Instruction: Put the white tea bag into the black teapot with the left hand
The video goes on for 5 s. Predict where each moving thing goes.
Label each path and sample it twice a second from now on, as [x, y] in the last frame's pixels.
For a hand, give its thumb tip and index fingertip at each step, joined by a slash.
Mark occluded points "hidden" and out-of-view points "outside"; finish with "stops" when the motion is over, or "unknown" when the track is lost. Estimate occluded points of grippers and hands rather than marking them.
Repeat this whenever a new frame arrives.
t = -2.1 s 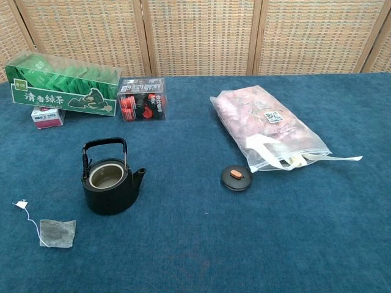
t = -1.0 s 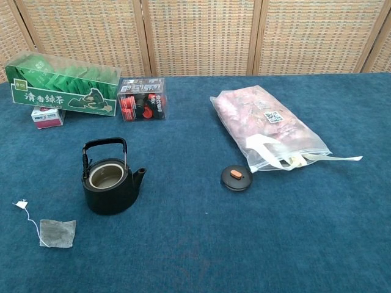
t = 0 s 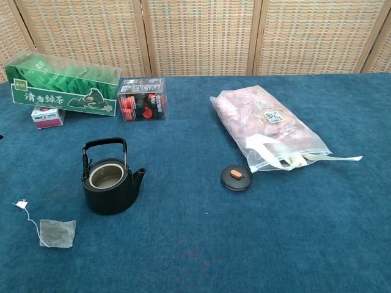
white tea bag: [56, 233] [56, 233] [56, 233] [56, 233] [56, 233] [56, 233] [53, 226] [79, 215] [108, 204] [115, 187] [123, 172]
left robot hand: outside [2, 203]/[10, 194] [11, 208]/[19, 200] [17, 210]/[23, 204] [22, 210]/[23, 207] [24, 193]/[23, 191] [38, 171]/[38, 168] [54, 148]/[54, 144] [67, 123]/[67, 119] [81, 101]/[80, 97] [82, 90]/[81, 87]

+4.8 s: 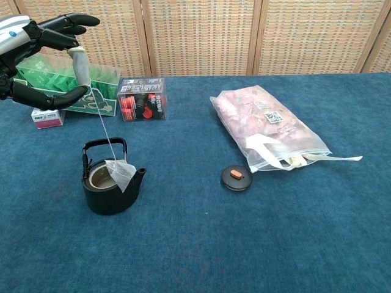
white tea bag: [121, 173] [126, 171] [109, 170] [99, 173] [101, 175] stops
left robot hand: [86, 89]/[85, 85] [76, 92]/[75, 89] [62, 91]/[61, 87] [53, 110]/[52, 107] [38, 139]/[37, 135] [11, 166]/[11, 161] [0, 179]/[6, 167] [0, 173]/[13, 149] [6, 169]/[39, 147] [31, 177]/[75, 161] [55, 189]/[98, 173]

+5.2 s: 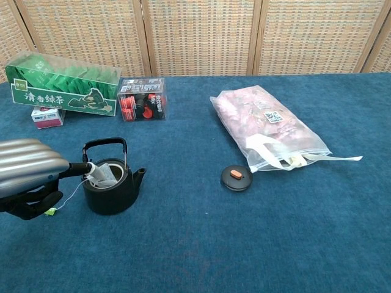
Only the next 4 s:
left robot hand: [62, 194]/[104, 178] [66, 189]/[109, 173] [63, 189]/[108, 171] [63, 196]/[106, 178] [64, 200]/[105, 183] [64, 187]/[105, 168] [36, 156]/[81, 129] outside outside

